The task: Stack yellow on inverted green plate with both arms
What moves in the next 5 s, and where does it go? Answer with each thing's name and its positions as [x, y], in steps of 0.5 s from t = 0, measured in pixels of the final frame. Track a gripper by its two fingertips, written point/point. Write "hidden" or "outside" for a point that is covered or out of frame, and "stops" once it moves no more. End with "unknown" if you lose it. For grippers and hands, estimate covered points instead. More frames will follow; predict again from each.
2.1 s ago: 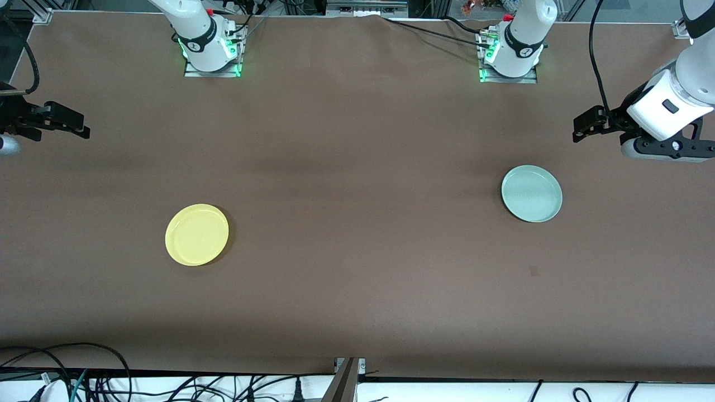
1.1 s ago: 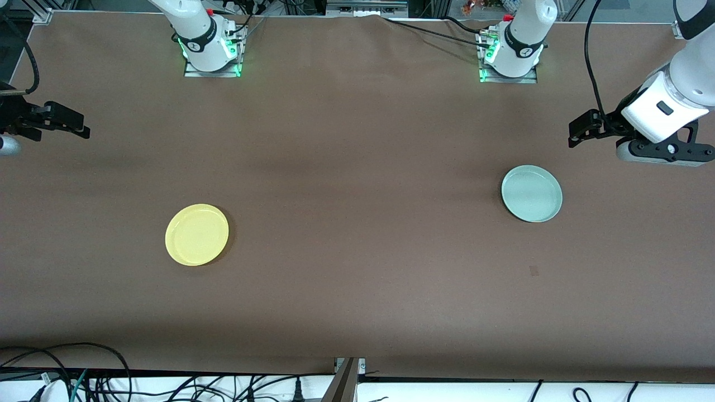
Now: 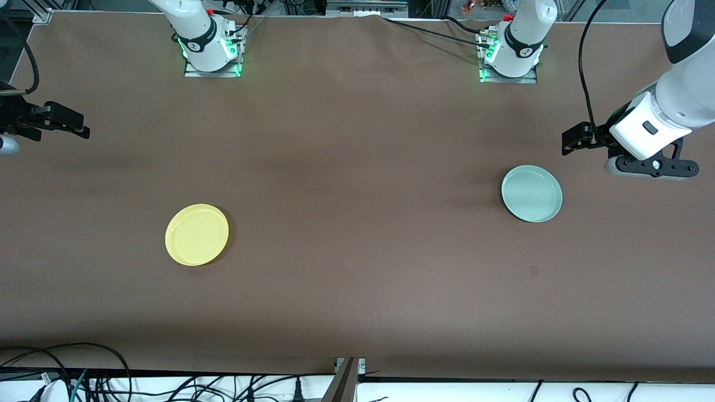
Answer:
robot's left gripper: [564, 150]/[607, 154] [551, 156]/[590, 160] [546, 163]/[584, 166] [544, 170]/[580, 171] [544, 184]/[577, 181] [542, 189]/[571, 185] [544, 194]/[572, 191] [551, 195]/[567, 194] [561, 192]/[562, 192] [571, 194]/[572, 194] [571, 198]/[572, 198]

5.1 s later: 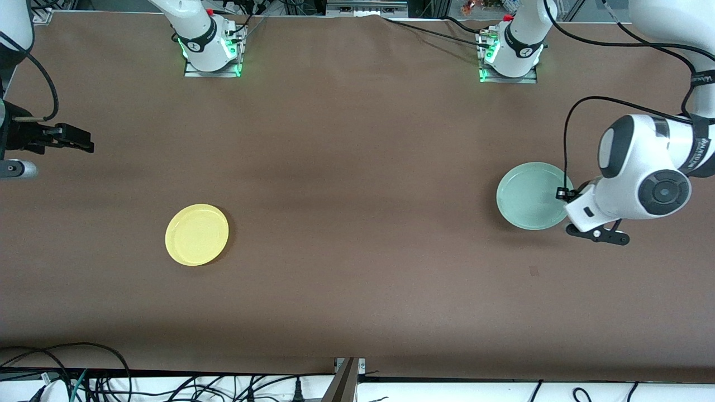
green plate: [534, 195] [498, 195] [464, 194] [432, 185] [420, 185] [410, 185] [399, 185] [391, 181] [383, 177] [375, 178] [366, 179]
yellow plate: [197, 234] [197, 234] [197, 234] [197, 234] [197, 234] [197, 234] [197, 234] [193, 232] [188, 228] [192, 222] [197, 216]
robot's left gripper: [568, 198]/[569, 198] [531, 197]/[533, 197] [497, 190]/[498, 191] [458, 172]/[459, 172] [430, 161]/[431, 161] [422, 174]/[423, 174] [414, 172]/[414, 172] [401, 165]/[406, 163] [387, 161]/[394, 158] [341, 142]/[359, 137] [306, 137]/[329, 138]
robot's right gripper: [45, 150]/[90, 149] [71, 173]/[110, 172] [106, 200]/[139, 200] [135, 204]/[163, 207] [150, 205]/[175, 208] [156, 214]/[179, 216] [157, 219]/[177, 220] [166, 224]/[167, 224] [161, 227]/[161, 227] [145, 224]/[146, 224] [144, 220]/[145, 220]

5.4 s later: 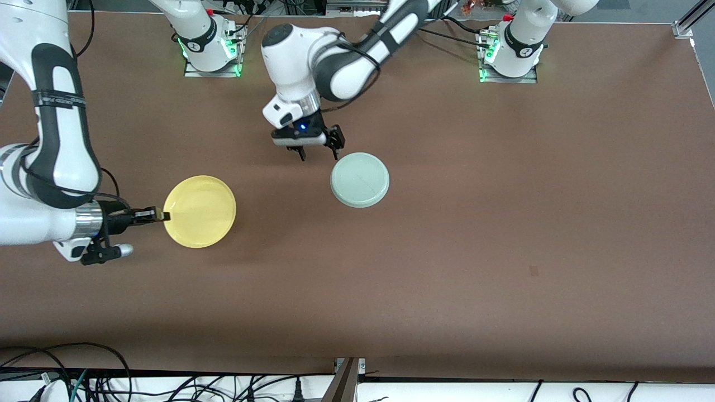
yellow plate: [200, 211] [258, 201] [315, 190] [359, 180] [361, 172] stops
robot's left gripper: [306, 157]/[336, 157] [337, 189]/[372, 184] [408, 202]/[447, 195] [502, 199]/[544, 199] [520, 157]/[565, 158] [533, 149]/[575, 150] [568, 140]/[610, 140] [562, 132]/[604, 133] stops
robot's right gripper: [166, 217]/[166, 217] [220, 216]/[221, 215] [284, 204]/[285, 204] [332, 176]/[333, 176] [331, 169]/[331, 169] [334, 169]/[334, 169] [332, 171]/[332, 171] [329, 174]/[333, 173] [306, 184]/[330, 184] [223, 201]/[257, 199] [130, 189]/[170, 188]

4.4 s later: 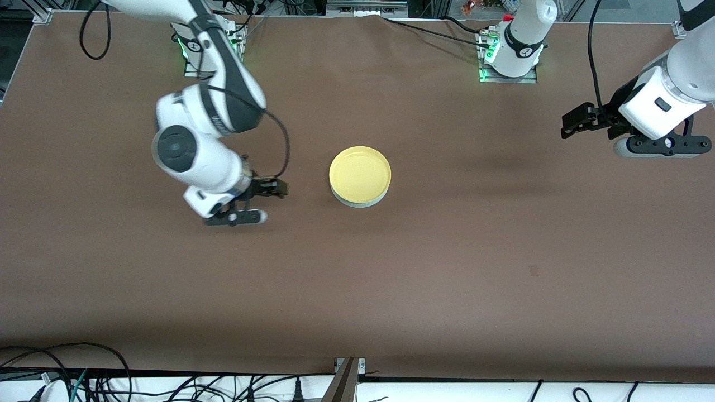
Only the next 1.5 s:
robot's right gripper: [247, 197]/[281, 195] [155, 194]/[192, 193] [87, 172]/[131, 172] [35, 132]/[83, 132]

